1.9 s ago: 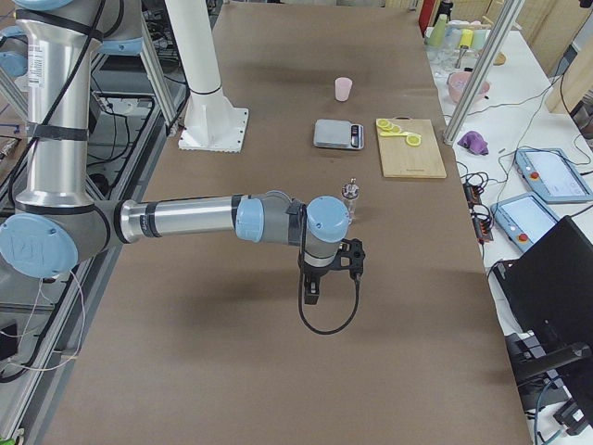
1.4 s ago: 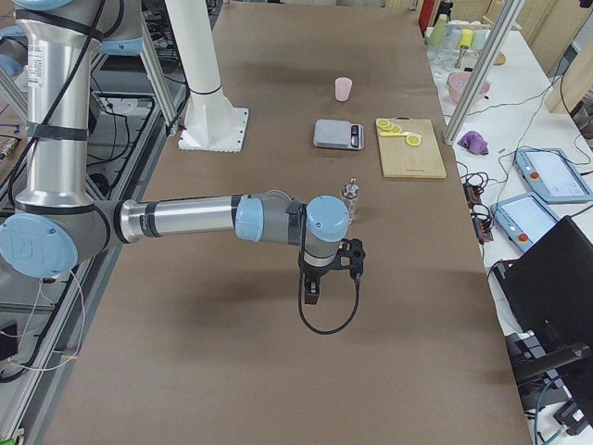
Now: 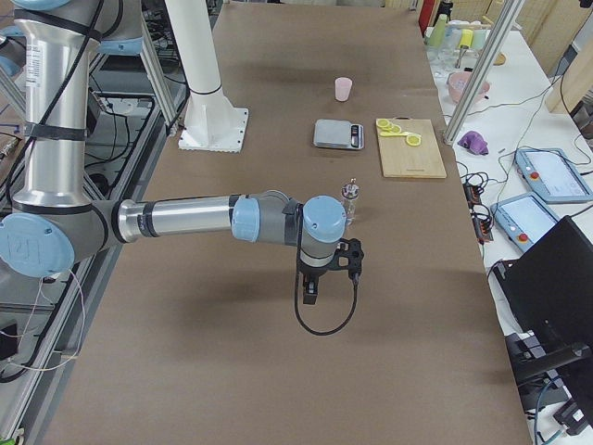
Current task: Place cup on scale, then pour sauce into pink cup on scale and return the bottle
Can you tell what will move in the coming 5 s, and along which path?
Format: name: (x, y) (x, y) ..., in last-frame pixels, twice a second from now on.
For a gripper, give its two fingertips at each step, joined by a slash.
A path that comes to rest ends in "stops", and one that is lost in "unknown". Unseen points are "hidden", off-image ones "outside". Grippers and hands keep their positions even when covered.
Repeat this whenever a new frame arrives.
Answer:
robot's left gripper: outside outside outside outside outside outside outside outside/(351, 5) (346, 25)/(352, 33) (342, 48)/(349, 57) (341, 63)/(348, 71)
robot's right gripper: (309, 264)/(308, 297) (309, 267)/(307, 300) (309, 267)/(308, 299) (310, 265)/(309, 298) (312, 264)/(311, 296) (317, 259)/(317, 291) stops

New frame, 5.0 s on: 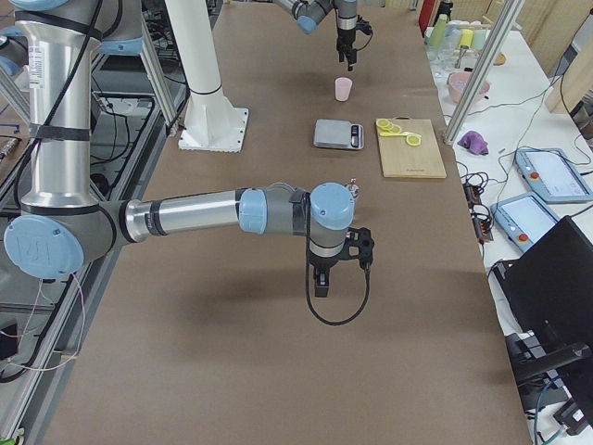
pink plastic cup: (343, 89) (343, 89) (343, 89) (342, 89) (341, 90) (341, 88) (342, 86) (344, 85) (349, 94) (350, 103) (341, 111)
robot's left gripper: (340, 64)/(348, 72) (337, 72)/(344, 81) (337, 75)/(344, 84) (336, 80)/(341, 87) (334, 84)/(337, 88) (335, 84)/(336, 86) (336, 80)/(336, 81) (339, 78)/(339, 79) (347, 84)/(347, 85) (342, 98)/(343, 99) (331, 108)/(331, 108)

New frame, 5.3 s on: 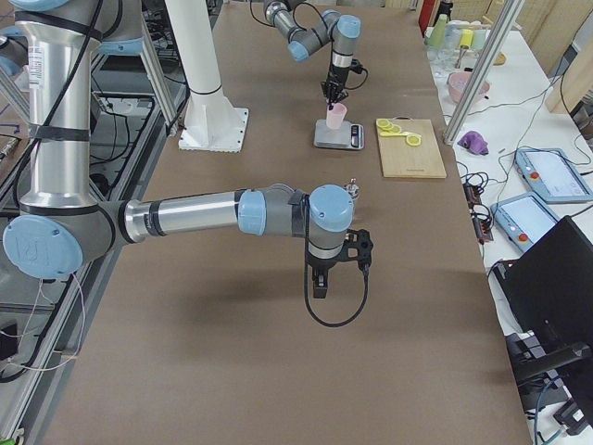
robot's left gripper: (328, 110)/(329, 111) (326, 112)/(326, 112) (325, 113)/(330, 116) (323, 108)/(336, 116) (317, 95)/(331, 104) (323, 75)/(336, 82) (336, 60)/(346, 68) stops
robot's right gripper: (318, 258)/(318, 291) (318, 258)/(318, 291) (318, 258)/(319, 291) (318, 258)/(319, 290) (319, 257)/(319, 289) (322, 255)/(323, 287) (336, 235)/(339, 267) (335, 187)/(338, 215) (328, 162)/(329, 187) (319, 152)/(318, 175) (314, 151)/(311, 173)

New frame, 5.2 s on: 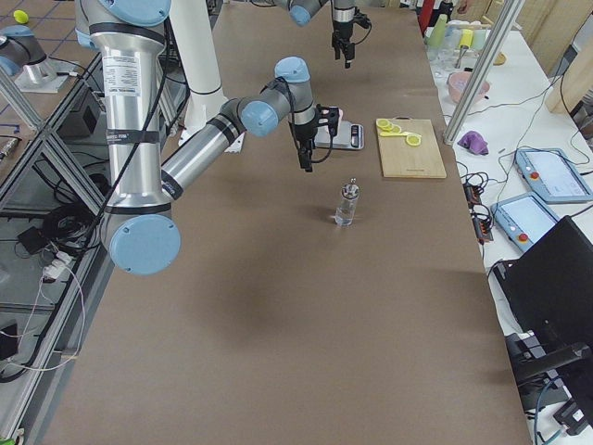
robot's right gripper: (312, 151)/(310, 171) (314, 152)/(311, 172) (316, 157)/(314, 176) (314, 165)/(313, 186) (312, 167)/(313, 187) (313, 165)/(316, 185) (314, 167)/(318, 187) (320, 186)/(327, 206) (318, 191)/(325, 210) (318, 198)/(325, 217) (320, 203)/(328, 221)

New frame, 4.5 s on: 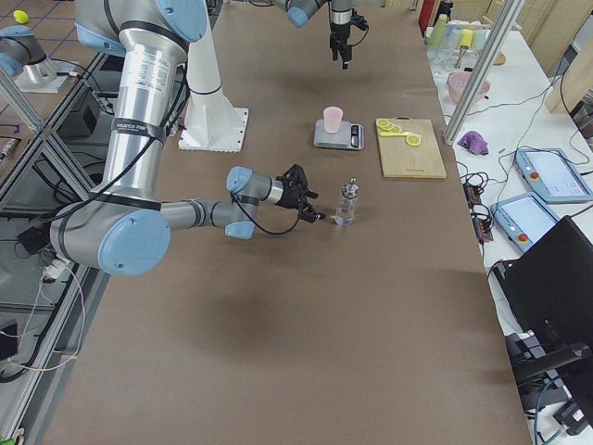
clear glass sauce bottle: (347, 204) (347, 204) (347, 204) (347, 204) (347, 204) (347, 204) (347, 204) (348, 203) (352, 200) (355, 197) (356, 187)
robot's right gripper: (318, 197)/(325, 216) (320, 203)/(328, 221) (326, 206)/(334, 223) (333, 204)/(340, 221) (335, 202)/(343, 219) (342, 201)/(349, 218) (344, 201)/(352, 217) (347, 199)/(353, 214) (351, 200)/(357, 213) (356, 195)/(362, 208) (360, 186)/(367, 199)

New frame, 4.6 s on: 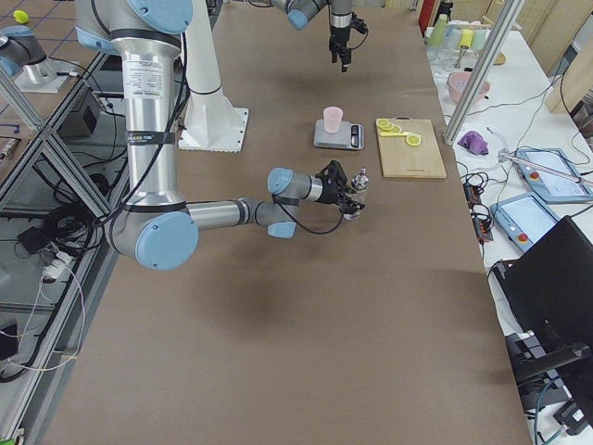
clear glass sauce bottle: (356, 197) (356, 184) (356, 171) (357, 158) (345, 140) (344, 132) (344, 126) (342, 120) (343, 122) (344, 126) (345, 129)
robot's right gripper: (357, 193)/(363, 207) (361, 182)/(367, 195) (364, 169)/(370, 180) (358, 161)/(363, 168) (346, 143)/(352, 148) (347, 126)/(354, 131) (344, 130)/(352, 134) (341, 125)/(350, 130) (342, 118)/(351, 123) (345, 128)/(355, 129) (345, 137)/(355, 134)

